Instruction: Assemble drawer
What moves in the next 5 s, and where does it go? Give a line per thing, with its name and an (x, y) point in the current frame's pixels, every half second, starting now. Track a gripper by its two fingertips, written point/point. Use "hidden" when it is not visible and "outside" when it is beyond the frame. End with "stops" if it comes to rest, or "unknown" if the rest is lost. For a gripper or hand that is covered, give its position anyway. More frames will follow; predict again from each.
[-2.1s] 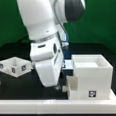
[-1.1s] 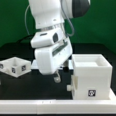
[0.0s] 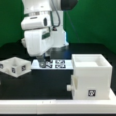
white drawer with knob: (15, 67) (15, 67) (15, 67) (15, 67) (15, 67) (15, 67) (15, 67) (15, 67) (16, 68) (20, 69) (23, 67)
robot gripper: (43, 67)/(48, 61) (34, 67)/(36, 59) (29, 64)/(24, 58) (21, 62)/(11, 57) (15, 61)/(5, 57) (14, 62)/(3, 58) (12, 63)/(1, 58) (14, 66)/(4, 61) (15, 70)/(6, 66) (13, 69)/(10, 68) (17, 67)/(16, 65)

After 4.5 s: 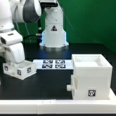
white drawer with knob: (20, 69) (23, 67) (27, 65) (27, 64) (35, 65) (48, 67) (40, 70) (45, 71) (50, 71) (47, 71) (42, 72)
robot gripper: (13, 69)/(10, 68) (17, 67)/(16, 65) (22, 64)/(21, 62) (23, 64)/(22, 62) (32, 64)/(32, 62) (47, 64)/(47, 62) (41, 67)/(43, 65) (46, 68)/(48, 66) (51, 67)/(53, 65) (48, 67)/(50, 66) (44, 69)/(46, 67)

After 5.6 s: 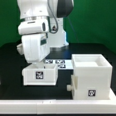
white drawer with knob: (40, 74) (55, 70) (54, 70) (53, 69) (47, 73) (42, 77) (53, 75) (54, 75) (60, 75) (62, 75) (63, 75)
robot gripper: (42, 70)/(43, 69) (55, 68)/(56, 67) (54, 68)/(55, 66) (53, 67)/(54, 66) (47, 70)/(48, 68) (41, 73)/(42, 70) (50, 71)/(51, 69) (51, 72)/(51, 69) (56, 71)/(56, 69) (58, 72)/(59, 69) (60, 72)/(60, 69)

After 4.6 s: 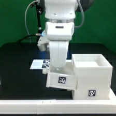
white drawer housing: (92, 78) (91, 77) (90, 77) (90, 77) (91, 77) (91, 77) (91, 77) (91, 77) (91, 77) (90, 77) (90, 77)
white drawer with knob: (62, 76) (64, 75) (65, 75) (68, 75) (71, 75) (71, 76) (71, 76) (71, 75) (72, 74) (71, 75) (71, 75)
robot gripper: (59, 72)/(59, 69) (60, 72)/(60, 69) (61, 72)/(61, 69) (64, 72)/(63, 69) (66, 71)/(66, 68) (65, 68)/(64, 60) (49, 73)/(50, 63) (44, 78)/(47, 67) (54, 79)/(58, 68) (53, 80)/(57, 69) (51, 80)/(52, 68)

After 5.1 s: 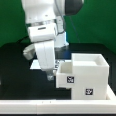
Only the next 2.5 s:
white drawer housing: (90, 77) (92, 77) (91, 77) (93, 77) (91, 77) (91, 77)
white drawer with knob: (71, 75) (79, 74) (82, 76) (87, 74) (85, 76) (85, 76)
robot gripper: (51, 80)/(51, 68) (61, 80)/(57, 68) (59, 81)/(57, 69) (68, 80)/(67, 68) (65, 80)/(65, 69) (57, 80)/(59, 71)

